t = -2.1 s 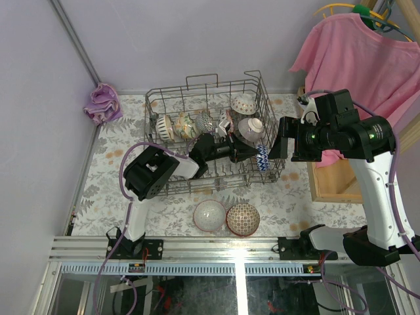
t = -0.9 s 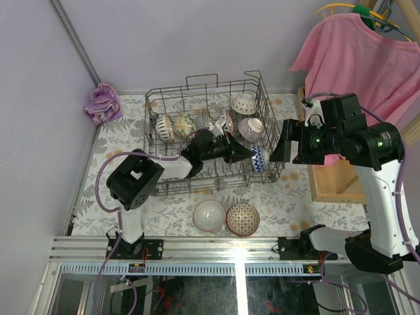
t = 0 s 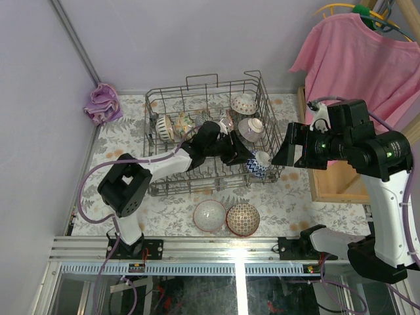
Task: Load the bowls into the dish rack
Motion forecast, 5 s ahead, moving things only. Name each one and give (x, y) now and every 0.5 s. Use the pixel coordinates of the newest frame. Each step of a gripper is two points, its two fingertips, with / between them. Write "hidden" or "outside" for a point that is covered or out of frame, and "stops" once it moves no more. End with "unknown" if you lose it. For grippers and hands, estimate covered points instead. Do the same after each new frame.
robot's left gripper: (248, 158)/(253, 154) (241, 157)/(249, 152) (242, 145)/(260, 137) (254, 179)/(278, 175) (255, 186)/(281, 182) (247, 186)/(274, 182) (231, 179)/(257, 173) (221, 190)/(246, 181) (203, 208)/(228, 199) (191, 226)/(215, 220) (201, 204)/(224, 190)
robot's right gripper: (272, 160)/(294, 163) (272, 161)/(293, 164) (272, 164)/(294, 166) (267, 177)/(285, 180) (267, 181)/(282, 184) (261, 174)/(274, 179) (254, 164)/(265, 171) (253, 168)/(267, 175) (260, 182)/(277, 187) (264, 186)/(281, 192) (260, 185)/(278, 190)

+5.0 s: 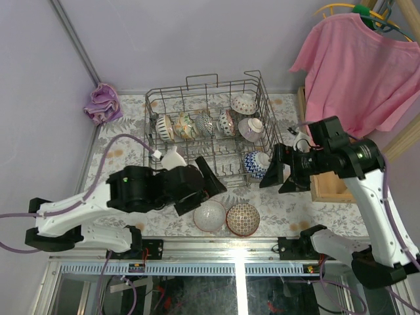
grey bowl with red rim: (209, 216) (209, 216) (209, 216) hidden (209, 216) (206, 214) (200, 211) (200, 170) (178, 145) (183, 145) (199, 139)
robot's left gripper: (201, 202)/(223, 187) (179, 173)/(190, 155) (176, 164)/(186, 146) (174, 162)/(182, 144) (174, 159)/(183, 141) (173, 158)/(182, 140) (167, 158)/(173, 139) (170, 154)/(179, 136) (154, 157)/(157, 137) (164, 174)/(174, 154) (176, 201)/(188, 187)
robot's right gripper: (260, 184)/(278, 190) (235, 204)/(254, 198) (216, 237)/(232, 221) (204, 242)/(216, 228) (197, 235)/(204, 225) (200, 233)/(203, 228) (191, 228)/(191, 228) (195, 177)/(195, 177) (174, 134)/(174, 134) (191, 137)/(191, 137) (217, 127)/(217, 127)

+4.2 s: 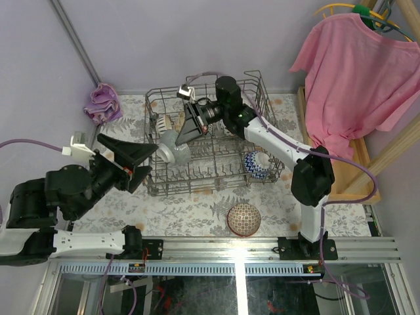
blue zigzag bowl: (257, 165) (257, 165) (257, 165) (257, 165) (253, 165) (244, 168) (240, 169) stops
grey bowl with red rim: (174, 148) (190, 142) (206, 137) (222, 131) (215, 134) (201, 139) (188, 141) (177, 140) (166, 143) (157, 149) (156, 152)
wire dish rack with bowls: (213, 136) (213, 136) (213, 136) (213, 136) (209, 133) (204, 132) (201, 132) stops
robot's left gripper: (152, 165)/(156, 145) (171, 190)/(184, 172) (173, 199)/(184, 185) (175, 184)/(181, 177) (171, 176)/(172, 173) (158, 170)/(160, 168) (151, 167)/(152, 165) (149, 173)/(154, 165) (146, 165)/(151, 157) (144, 155)/(149, 147) (144, 157)/(149, 149)
robot's right gripper: (177, 144)/(177, 144) (215, 125)/(215, 125) (217, 127)/(217, 127) (220, 129)/(220, 129) (216, 132)/(216, 132) (198, 137)/(198, 137) (181, 144)/(181, 144) (171, 138)/(171, 138) (167, 138)/(167, 138) (156, 145)/(156, 145) (156, 149)/(156, 149)

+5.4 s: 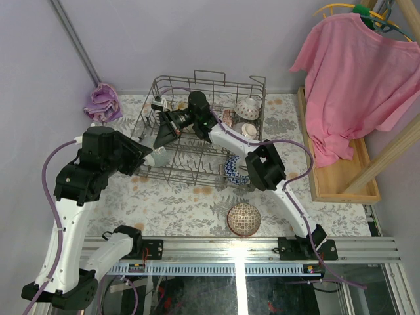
grey bowl with red rim: (154, 152) (152, 151) (152, 152) (154, 155) (156, 159) (158, 161) (160, 163) (163, 166) (165, 169) stops
robot's left gripper: (144, 158)/(149, 150) (144, 160)/(149, 153) (144, 163)/(149, 156) (145, 164)/(150, 157) (144, 164)/(149, 157) (145, 164)/(149, 156) (145, 163)/(149, 156) (147, 165)/(151, 158) (148, 164)/(153, 157) (149, 167)/(154, 160) (149, 169)/(154, 162)
robot's right gripper: (154, 149)/(154, 149) (153, 149)/(153, 149) (152, 151)/(152, 151) (155, 153)/(155, 156) (155, 153)/(156, 160) (154, 153)/(157, 162) (156, 155)/(160, 164) (161, 162)/(165, 172) (162, 162)/(167, 171) (161, 160)/(169, 162) (169, 159)/(182, 155)

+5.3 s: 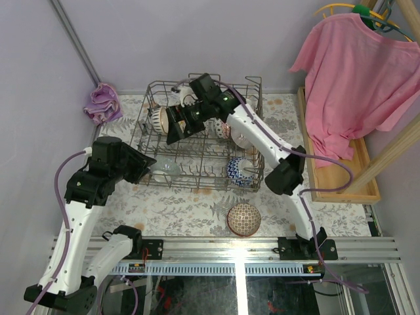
blue zigzag bowl: (240, 171) (240, 171) (240, 171) (240, 171) (240, 171) (240, 171) (240, 170) (231, 172) (219, 175) (209, 177) (205, 176)
grey bowl with red rim: (166, 169) (166, 169) (166, 169) (166, 169) (166, 169) (166, 169) (166, 163) (163, 154) (159, 145) (157, 135) (158, 128)
wire dish rack with bowls: (199, 135) (199, 135) (199, 135) (199, 135) (199, 135) (199, 135) (200, 133) (203, 132) (206, 131) (209, 131) (211, 130)
robot's left gripper: (149, 167)/(154, 161) (149, 167)/(159, 152) (154, 158)/(172, 141) (153, 152)/(173, 136) (148, 180)/(165, 162) (158, 178)/(172, 164) (163, 174)/(170, 168) (164, 163)/(170, 158) (161, 151)/(166, 146) (148, 140)/(152, 135) (150, 133)/(157, 124)
robot's right gripper: (168, 143)/(183, 137) (203, 125)/(223, 118) (244, 127)/(268, 125) (257, 126)/(277, 126) (257, 113)/(269, 114) (260, 106)/(266, 107) (262, 105)/(264, 106) (265, 105)/(267, 106) (267, 117)/(269, 117) (252, 135)/(254, 136) (233, 154)/(242, 154)

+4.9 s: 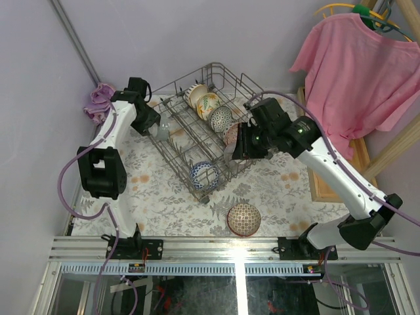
blue zigzag bowl: (205, 176) (205, 176) (205, 176) (205, 176) (202, 177) (192, 178) (177, 176) (162, 174) (157, 173) stops
grey bowl with red rim: (159, 128) (155, 128) (155, 128) (155, 128) (154, 127) (152, 124) (148, 119) hidden hidden hidden hidden
wire dish rack with bowls: (211, 130) (211, 130) (211, 130) (211, 130) (211, 131) (208, 132) (203, 134) (193, 133) stops
robot's left gripper: (150, 133)/(157, 125) (148, 129)/(157, 117) (148, 142)/(158, 129) (150, 148)/(158, 138) (158, 150)/(164, 142) (153, 146)/(160, 140) (144, 139)/(152, 132) (151, 130)/(159, 122) (154, 127)/(163, 117) (153, 123)/(165, 108) (154, 127)/(169, 108)
robot's right gripper: (232, 157)/(240, 157) (258, 112)/(270, 114) (271, 103)/(284, 107) (278, 103)/(286, 105) (276, 110)/(281, 111) (270, 118)/(274, 119) (262, 129)/(265, 129) (250, 144)/(253, 144) (241, 141)/(254, 142) (256, 129)/(273, 132) (265, 138)/(282, 143)

